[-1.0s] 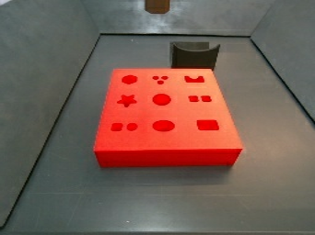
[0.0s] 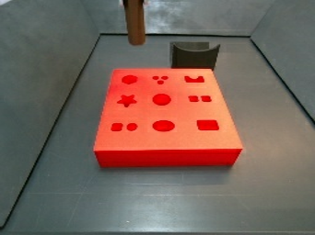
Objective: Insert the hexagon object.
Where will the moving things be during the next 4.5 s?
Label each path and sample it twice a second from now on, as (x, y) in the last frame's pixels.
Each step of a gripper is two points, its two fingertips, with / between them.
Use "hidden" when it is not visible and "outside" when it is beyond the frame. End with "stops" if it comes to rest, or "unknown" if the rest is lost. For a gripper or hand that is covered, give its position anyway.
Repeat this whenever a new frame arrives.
brown hexagonal peg: (135, 18) (133, 28) (129, 43) (125, 50) (123, 56) (127, 58) (128, 66) (127, 72) (125, 77) (125, 78)
gripper: (144, 3)/(123, 5) (143, 18)/(122, 22) (138, 33)/(119, 37) (132, 42)/(113, 46) (130, 47)/(113, 51) (136, 48)/(120, 52) (135, 55)/(120, 60) (135, 65)/(121, 71) (132, 71)/(117, 77) (131, 73)/(116, 80)

